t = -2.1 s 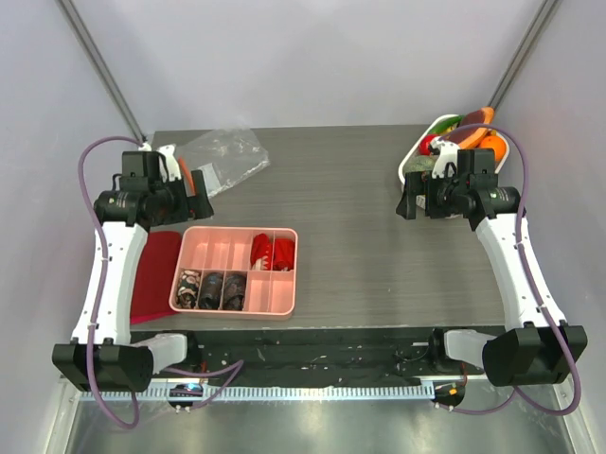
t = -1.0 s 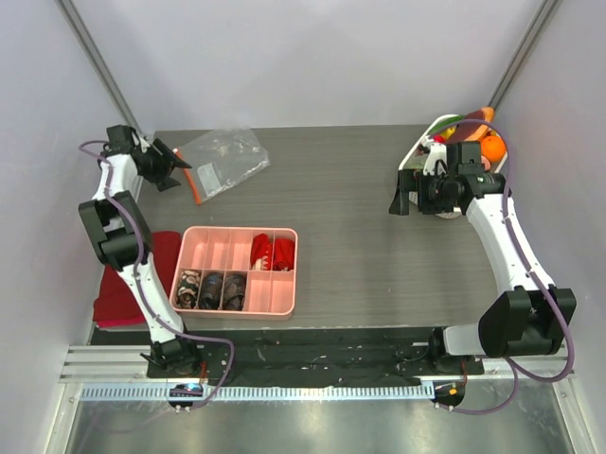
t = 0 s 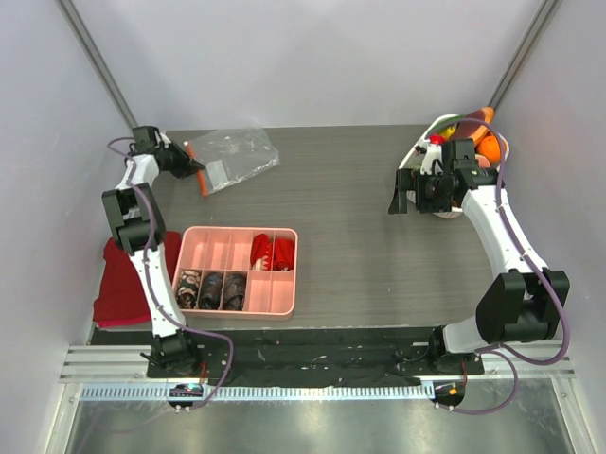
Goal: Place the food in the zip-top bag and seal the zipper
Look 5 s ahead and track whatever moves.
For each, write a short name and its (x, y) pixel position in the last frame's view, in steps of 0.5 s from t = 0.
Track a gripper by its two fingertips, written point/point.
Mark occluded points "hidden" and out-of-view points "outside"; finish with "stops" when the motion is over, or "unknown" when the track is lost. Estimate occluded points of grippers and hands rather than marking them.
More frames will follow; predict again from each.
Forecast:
clear zip-top bag with orange zipper: (231, 159) (260, 177) (310, 215) (320, 226) (323, 233) (324, 235) (328, 216) (334, 176) (325, 176) (328, 189) (325, 191)
robot's left gripper: (204, 167)/(204, 167) (235, 121)/(235, 121) (285, 199)/(285, 199) (297, 207)/(296, 207) (306, 211)/(305, 212) (307, 213)/(307, 213) (310, 179)/(308, 200) (282, 139)/(311, 148) (297, 153)/(314, 153) (302, 167)/(302, 167) (305, 167)/(306, 168)
robot's right gripper: (391, 211)/(420, 210) (396, 204)/(426, 198) (410, 161)/(445, 147) (371, 191)/(394, 178) (325, 200)/(342, 188) (324, 211)/(331, 206) (352, 191)/(352, 191) (346, 162)/(346, 162) (327, 161)/(327, 161) (342, 192)/(342, 192) (347, 188)/(347, 188)

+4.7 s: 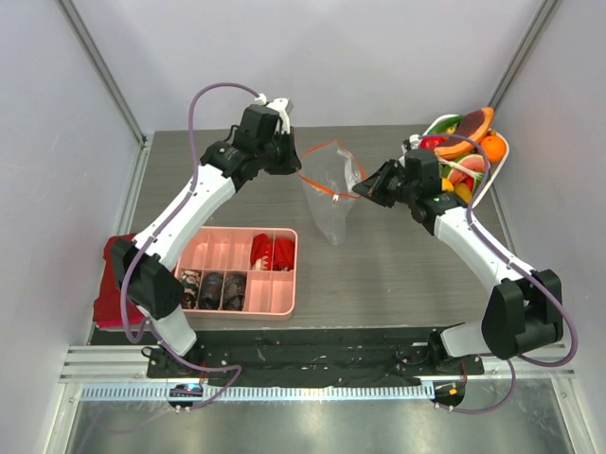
clear zip-top bag with orange zipper: (332, 189) (320, 193) (322, 200) (330, 207) (329, 208) (328, 207) (326, 205) (323, 205) stops
robot's left gripper: (300, 165)/(300, 165) (308, 165)/(309, 166) (305, 184)/(305, 184) (317, 194)/(317, 194) (323, 190)/(323, 190) (324, 189)/(324, 189) stops
robot's right gripper: (354, 189)/(355, 189) (337, 202)/(338, 202) (349, 204)/(349, 204) (359, 183)/(379, 185) (441, 146)/(476, 141) (471, 171)/(499, 163) (466, 147)/(491, 146) (434, 172)/(455, 161) (442, 166)/(461, 153) (444, 169)/(456, 161) (449, 163)/(456, 159)

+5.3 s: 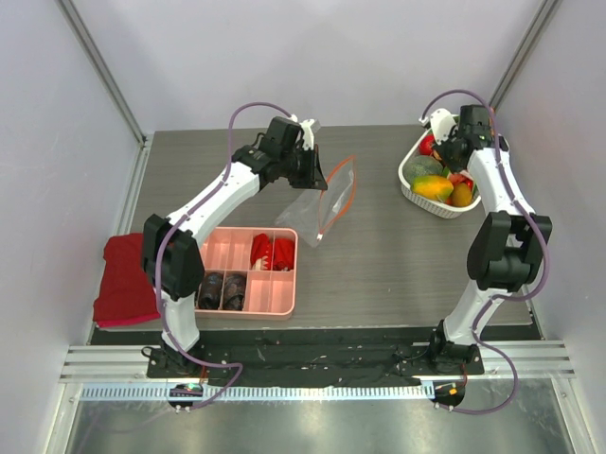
clear zip-top bag with orange zipper: (319, 205) (318, 206) (318, 206) (318, 206) (318, 205) (317, 205) (315, 204) (318, 196) (321, 188) (317, 191) (313, 190)
green onion: (472, 175) (481, 176) (486, 174) (493, 173) (500, 167) (493, 147) (480, 122) (426, 111) (355, 112) (338, 140) (339, 153)
robot's left gripper: (326, 187)/(326, 187) (326, 188)/(326, 188) (326, 188)/(326, 188) (326, 188)/(326, 188) (327, 188)/(327, 188) (327, 188)/(328, 188) (326, 187)/(326, 187) (318, 178)/(318, 178) (331, 162)/(331, 162) stops
robot's right gripper: (453, 165)/(454, 164) (467, 158)/(468, 157) (472, 150)/(473, 149) (479, 144)/(480, 144) (485, 138)/(486, 137) (484, 127)/(485, 126) (489, 92)/(490, 92) (438, 101)/(439, 101) (399, 95)/(400, 96) (360, 156)/(361, 156) (355, 169)/(355, 169)

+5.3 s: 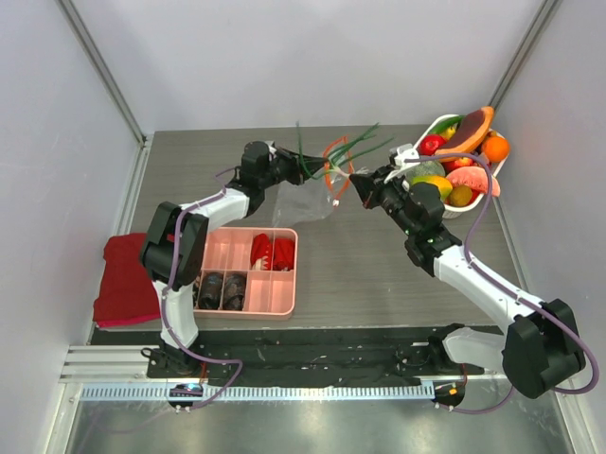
clear zip-top bag with orange zipper: (311, 189) (305, 190) (299, 190) (301, 189) (310, 185) (351, 217) (341, 227) (323, 232) (320, 236) (319, 237) (318, 242)
green onion: (339, 159) (342, 171) (345, 183) (374, 138) (361, 112) (375, 95) (357, 117) (326, 149) (322, 175) (318, 194) (316, 205)
robot's left gripper: (327, 160)/(327, 160) (325, 159)/(325, 159) (323, 158)/(323, 158) (319, 161)/(319, 161) (317, 162)/(317, 161) (366, 182)/(366, 181) (318, 199)/(318, 199) (307, 202)/(307, 202) (308, 213)/(308, 212) stops
robot's right gripper: (353, 175)/(353, 175) (362, 181)/(363, 181) (368, 174)/(369, 174) (395, 138)/(396, 138) (366, 124)/(366, 124) (408, 95)/(409, 95) (387, 125)/(388, 125) (354, 147)/(355, 146) (329, 192)/(330, 191) (330, 225)/(331, 224) (324, 241)/(324, 240)

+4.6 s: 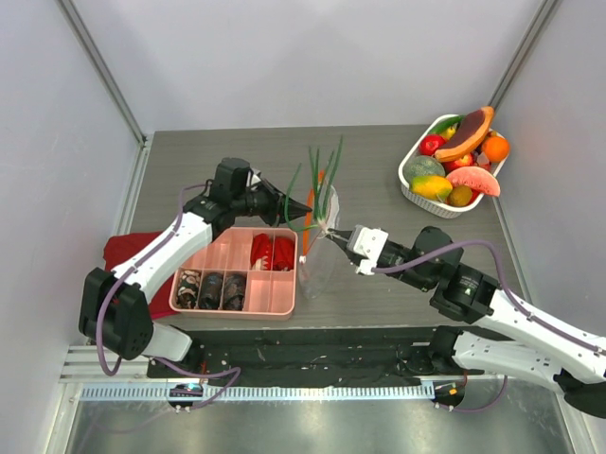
clear zip-top bag with orange zipper: (318, 236) (318, 243) (324, 241) (322, 239) (327, 241) (330, 242) stops
green onion: (316, 198) (316, 207) (312, 210) (316, 223) (321, 231) (325, 239) (330, 247) (331, 257) stops
robot's right gripper: (327, 231)/(327, 230) (320, 240)/(321, 239) (331, 217)/(332, 217) (328, 223)/(328, 223) (346, 203)/(346, 203) (322, 224)/(322, 223) (330, 224)/(331, 224) (320, 228)/(338, 212) (328, 237)/(337, 217) (302, 261)/(306, 242) (310, 240)/(310, 240)

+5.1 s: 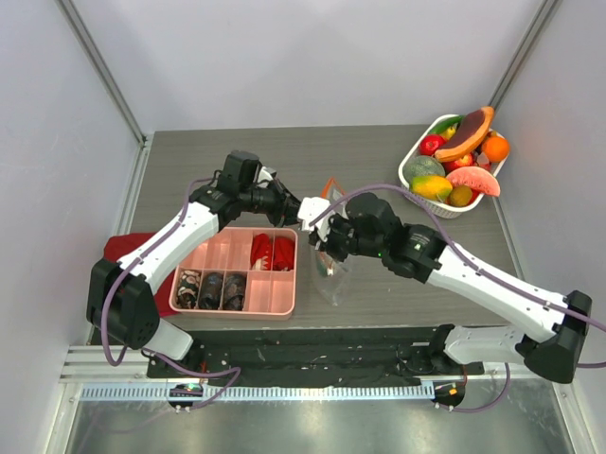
yellow-green mango: (431, 187) (431, 187) (431, 187) hidden (431, 187) (431, 187) (432, 188) (428, 162) (401, 172) (360, 211) (318, 249)
robot's right gripper: (312, 239)/(312, 239) (331, 223)/(331, 223) (324, 233)/(344, 216) (374, 199)/(404, 183) (414, 209)/(439, 190) (421, 204)/(436, 176) (424, 196)/(433, 175) (422, 177)/(433, 157) (372, 152)/(389, 139) (328, 208)/(341, 203) (329, 200)/(351, 191)

